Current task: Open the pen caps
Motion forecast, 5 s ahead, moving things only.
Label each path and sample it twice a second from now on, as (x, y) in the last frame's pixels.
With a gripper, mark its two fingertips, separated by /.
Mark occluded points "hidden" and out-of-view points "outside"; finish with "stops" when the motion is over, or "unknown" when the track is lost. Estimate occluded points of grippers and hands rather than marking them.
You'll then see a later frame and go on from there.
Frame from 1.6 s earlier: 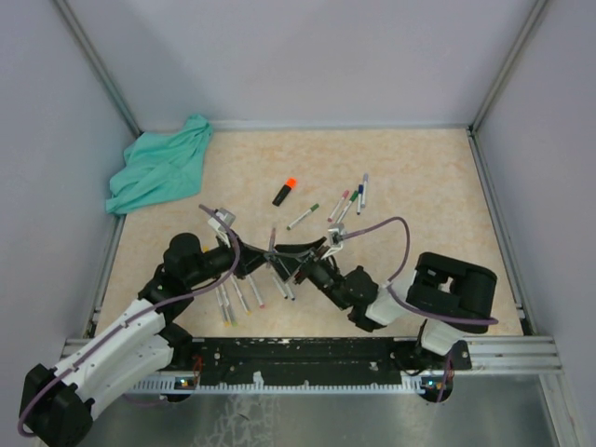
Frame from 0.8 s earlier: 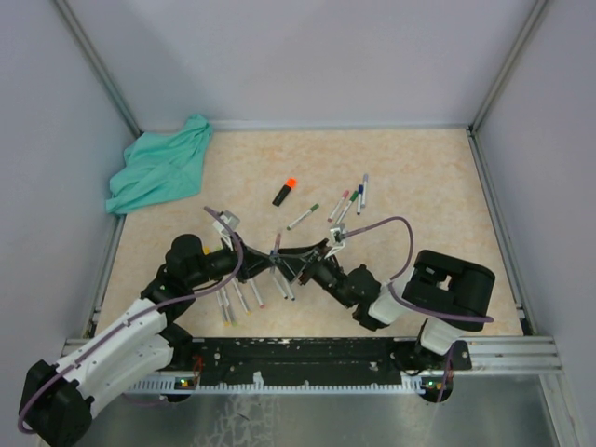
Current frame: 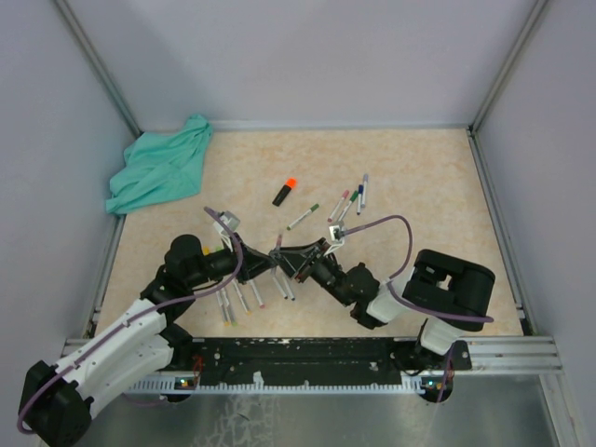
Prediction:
grey pen body: (276, 257) (277, 257) (282, 259) (281, 259) (279, 258) (275, 258) (274, 259) (272, 259) (270, 258) (267, 258) (294, 272)
peach pen cap: (280, 237) (281, 237) (285, 241) (285, 240) (282, 238) (278, 238) (277, 239) (267, 221) (249, 189) (232, 157) (233, 201)
robot's left gripper: (277, 262)/(277, 262) (277, 261)/(277, 261) (273, 260)/(278, 268) (274, 214)/(287, 228) (272, 232)/(282, 247) (280, 243)/(282, 246) (280, 242)/(282, 245) (278, 240)/(278, 240) (274, 232)/(274, 232) (236, 145)/(236, 145) (240, 208)/(240, 208)
robot's right gripper: (271, 250)/(274, 248) (270, 250)/(272, 249) (277, 253)/(277, 253) (278, 251)/(279, 250) (273, 253)/(274, 253) (270, 255)/(271, 254) (267, 256)/(268, 256) (263, 258)/(267, 254) (260, 255)/(261, 255) (255, 260)/(255, 260) (293, 274)/(294, 274)

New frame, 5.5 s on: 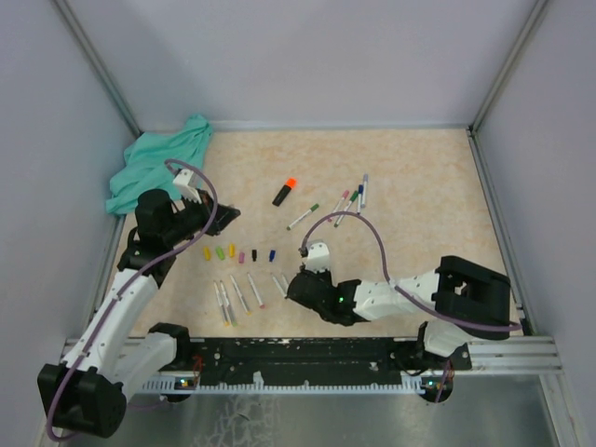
peach pen cap: (232, 207) (233, 208) (238, 212) (248, 222) hidden hidden hidden (292, 252) stops
robot's left gripper: (238, 211)/(238, 211) (239, 213)/(239, 213) (243, 215)/(243, 215) (253, 227)/(253, 227) (274, 247)/(274, 247) (290, 249)/(291, 249) (287, 250)/(295, 251) (281, 237)/(297, 241) (284, 200)/(302, 207) (294, 211)/(304, 218) (298, 216)/(304, 221)
robot's right gripper: (307, 283)/(309, 282) (301, 284)/(306, 283) (301, 285)/(307, 284) (296, 274)/(303, 272) (327, 262)/(334, 262) (330, 255)/(336, 256) stops

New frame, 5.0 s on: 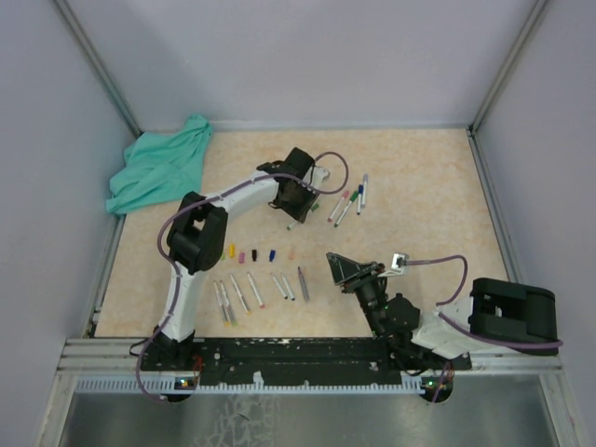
white pen body with green tip: (302, 218) (302, 218) (299, 220) (293, 223) (277, 234) (271, 246) (269, 248) (268, 249) (268, 238) (269, 226) (271, 230)
dark green pen cap: (315, 207) (316, 207) (309, 205) (296, 202) (276, 212) (268, 226) (266, 227) (264, 229) (265, 218) (268, 206) (271, 209)
robot's left gripper: (298, 218)/(303, 222) (300, 221)/(303, 223) (304, 218)/(304, 218) (292, 228)/(292, 228) (279, 241)/(279, 241) (273, 254)/(273, 254) (271, 255)/(271, 255) (272, 257)/(272, 257) (248, 199)/(265, 214) (239, 179)/(266, 190) (247, 186)/(269, 197)
robot's right gripper: (330, 252)/(334, 253) (329, 252)/(334, 253) (322, 243)/(329, 241) (313, 264)/(321, 259) (289, 276)/(300, 267) (265, 268)/(277, 258) (261, 273)/(270, 266) (263, 266)/(264, 265) (265, 251)/(267, 249) (261, 236)/(263, 235) (269, 240)/(271, 239)

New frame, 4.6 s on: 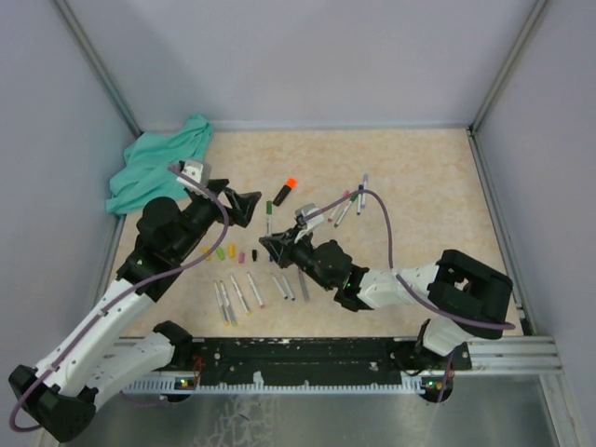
white pen body with green tip: (269, 228) (272, 231) (275, 233) (267, 231) (247, 224) (241, 224) (247, 232) (258, 237) (292, 231) (317, 235) (325, 257)
dark green pen cap: (269, 208) (272, 210) (275, 212) (264, 208) (238, 199) (222, 184) (205, 148) (191, 117) hidden hidden hidden
robot's left gripper: (231, 181)/(260, 192) (256, 191)/(273, 201) (275, 206)/(283, 213) (275, 207)/(275, 207) (238, 198)/(238, 198) (230, 190)/(230, 190) (224, 165)/(224, 165) (206, 130)/(206, 130) (268, 229)/(268, 229) (295, 266)/(295, 266) (313, 260)/(313, 260)
robot's right gripper: (263, 236)/(265, 235) (270, 240)/(272, 238) (272, 240)/(273, 239) (265, 238)/(267, 237) (243, 234)/(244, 232) (238, 228)/(239, 227) (239, 225)/(241, 224) (261, 246)/(263, 245) (294, 232)/(296, 232) (325, 254)/(327, 254) (338, 277)/(340, 277)

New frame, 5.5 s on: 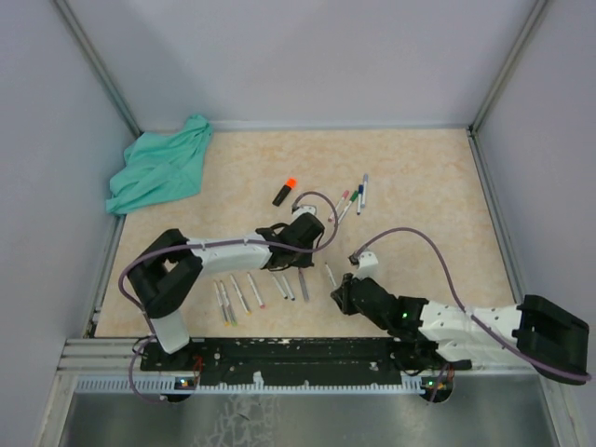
white pen body with green tip: (333, 280) (327, 284) (321, 288) stops
black highlighter with orange cap: (284, 192) (284, 192) (284, 192) (284, 192) (284, 192) (284, 192) (285, 193) (286, 191) (291, 197) (281, 219) (275, 226)
robot's left gripper: (306, 259)/(307, 259) (304, 252)/(309, 252) (299, 241)/(308, 241) (274, 208)/(292, 210) (274, 183)/(293, 190) (275, 189)/(289, 194) (278, 196)/(285, 199) (282, 198)/(285, 198) (289, 194)/(292, 194) (281, 230)/(283, 230) (273, 232)/(275, 233)
robot's right gripper: (334, 293)/(336, 293) (327, 296)/(329, 296) (322, 296)/(327, 295) (323, 296)/(331, 294) (325, 282)/(333, 278) (334, 280)/(341, 277) (335, 281)/(342, 278) (334, 282)/(342, 279) (322, 266)/(342, 254) (301, 238)/(324, 228) (271, 226)/(287, 223)

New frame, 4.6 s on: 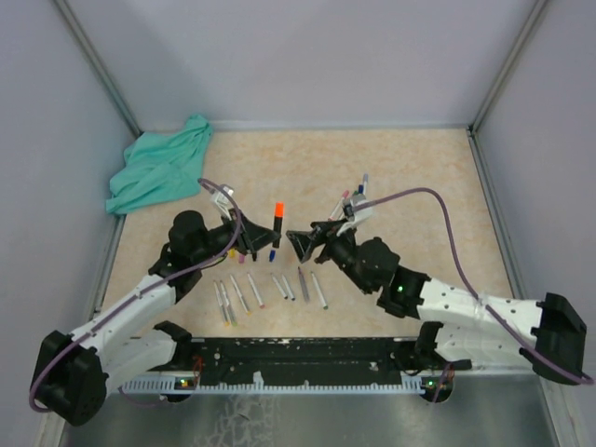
black highlighter with orange cap: (277, 225) (274, 226) (272, 228) (271, 231) (276, 235) (297, 254) (293, 272) (286, 281) (285, 283) (286, 279) (286, 274)
robot's left gripper: (277, 233)/(279, 234) (272, 233)/(275, 234) (271, 236)/(274, 237) (271, 240)/(274, 241) (266, 241)/(274, 246) (267, 248)/(273, 265) (281, 254)/(276, 271) (285, 260)/(281, 271) (289, 267)/(289, 267) (288, 261)/(288, 262) (287, 252)/(287, 253)
robot's right gripper: (289, 230)/(311, 222) (270, 229)/(286, 226) (267, 228)/(278, 226) (267, 229)/(274, 228) (274, 231)/(278, 230) (295, 253)/(298, 250) (291, 272)/(293, 268) (281, 279)/(283, 276) (280, 282)/(281, 277) (277, 285)/(280, 277) (277, 284)/(278, 282)

